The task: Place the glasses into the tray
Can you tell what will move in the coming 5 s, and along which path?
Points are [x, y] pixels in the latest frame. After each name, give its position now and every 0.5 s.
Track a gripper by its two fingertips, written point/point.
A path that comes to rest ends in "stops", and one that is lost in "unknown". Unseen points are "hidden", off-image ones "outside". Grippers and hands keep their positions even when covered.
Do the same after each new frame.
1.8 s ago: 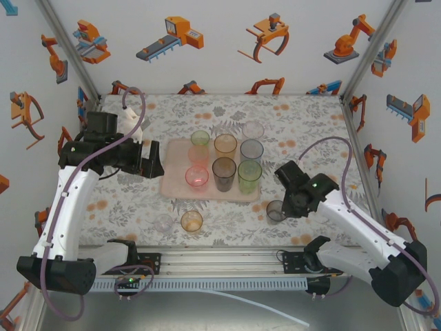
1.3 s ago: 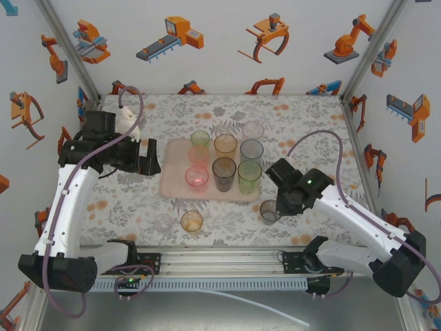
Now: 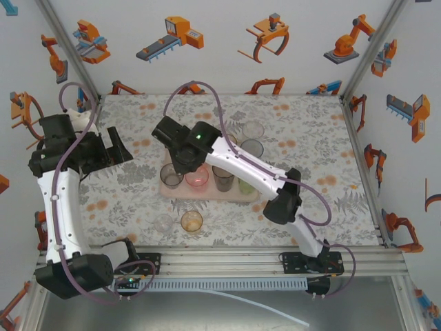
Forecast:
robot's right gripper: [182, 159]/[182, 159] [176, 159]/[176, 159] [175, 161]/[175, 161] [176, 163]/[176, 163] [176, 164]/[176, 164] [177, 165]/[177, 165] [174, 165]/[175, 165] [174, 167]/[177, 166] [174, 166]/[178, 165] [173, 164]/[178, 162] [174, 150]/[179, 149]

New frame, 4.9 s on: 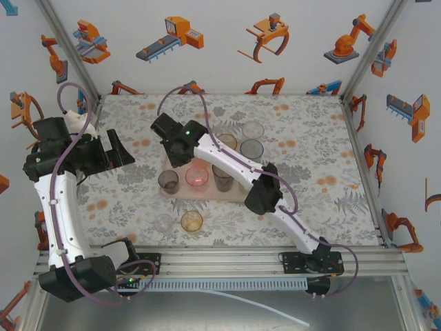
robot's left gripper: [104, 154]/[127, 147] [115, 156]/[139, 161] [148, 173]/[164, 190] [164, 182]/[177, 203] [163, 186]/[175, 206] [179, 191]/[189, 213] [195, 191]/[203, 211] [200, 198]/[205, 212] [198, 202]/[202, 213] [198, 205]/[202, 213] [198, 206]/[201, 212]
robot's right gripper: [174, 155]/[178, 153] [187, 126]/[193, 124] [248, 155]/[253, 155] [282, 165]/[286, 165] [282, 171]/[287, 171] [295, 174]/[298, 175] [293, 175]/[297, 175] [299, 176]/[303, 177] [298, 178]/[302, 179] stops

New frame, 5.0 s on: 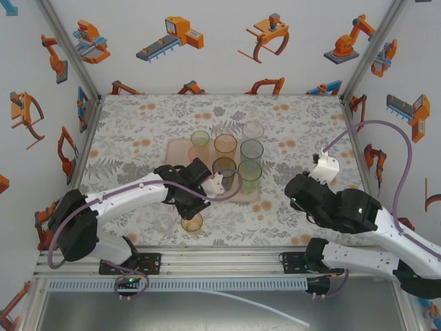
small amber glass: [192, 222] [192, 220] [193, 218] [190, 214] [184, 186] [174, 152] [170, 149] [170, 150] [172, 156] stops
robot's left gripper: [198, 206]/[201, 212] [199, 207]/[200, 210] [199, 204]/[200, 205] [198, 198]/[199, 200] [190, 171]/[191, 173] [169, 132]/[171, 133] [163, 126]/[165, 128] [167, 134]/[169, 136] [169, 142]/[171, 144] [169, 144]/[172, 145] [169, 146]/[174, 148]
robot's right gripper: [299, 180]/[302, 181] [299, 180]/[302, 181] [298, 180]/[302, 181] [298, 180]/[302, 181] [297, 178]/[300, 179] [296, 178]/[299, 179] [292, 177]/[296, 178] [288, 177]/[292, 178] stops

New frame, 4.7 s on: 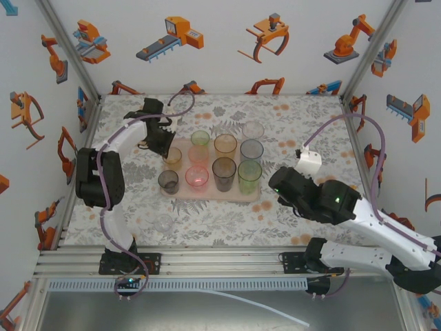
robot's left gripper: [169, 146]/[172, 147] [168, 143]/[175, 146] [162, 132]/[175, 138] [151, 137]/[164, 147] [151, 202]/[159, 214] [156, 199]/[164, 212] [161, 200]/[169, 212] [164, 201]/[170, 212] [164, 202]/[170, 213] [165, 206]/[170, 215] [166, 207]/[170, 214]
robot's right gripper: [287, 178]/[291, 178] [286, 177]/[290, 178] [284, 176]/[288, 177] [282, 174]/[286, 175] [275, 169]/[279, 170] [276, 167]/[280, 168] [284, 171]/[288, 173] stops

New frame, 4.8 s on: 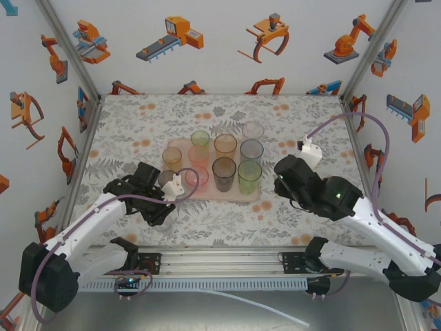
small clear glass: [163, 223] [162, 223] [162, 220] [161, 217] [160, 203] [164, 174] [168, 146] [169, 136] [172, 131] [174, 132] [174, 136]
robot's left gripper: [166, 207]/[170, 215] [166, 207]/[169, 212] [168, 204]/[169, 206] [166, 203]/[167, 205] [164, 183]/[166, 185] [175, 145]/[176, 147] [170, 128]/[171, 129] [167, 121]/[169, 122] [171, 115]/[172, 116] [173, 119]/[175, 120] [173, 121]/[175, 122]
robot's right gripper: [283, 169]/[287, 171] [283, 171]/[287, 172] [284, 171]/[287, 172] [284, 172]/[288, 173] [282, 173]/[286, 174] [286, 176]/[289, 177] [286, 182]/[290, 183] [283, 189]/[287, 190] stops

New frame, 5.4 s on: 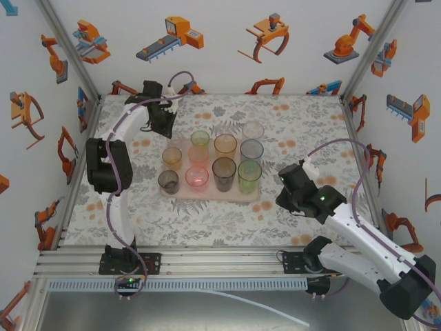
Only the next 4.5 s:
robot's left gripper: [174, 127]/[176, 127] [175, 129]/[177, 130] [174, 129]/[178, 130] [172, 124]/[179, 128] [163, 115]/[175, 121] [140, 101]/[162, 108] [122, 117]/[146, 121] [121, 125]/[146, 130] [123, 133]/[148, 137] [122, 136]/[147, 142]
robot's right gripper: [285, 189]/[288, 191] [284, 189]/[288, 191] [285, 189]/[288, 191] [283, 189]/[286, 191] [275, 189]/[281, 192] [268, 189]/[273, 192] [266, 186]/[271, 189] [265, 187]/[270, 190] [264, 186]/[267, 187] [270, 188]/[270, 188]

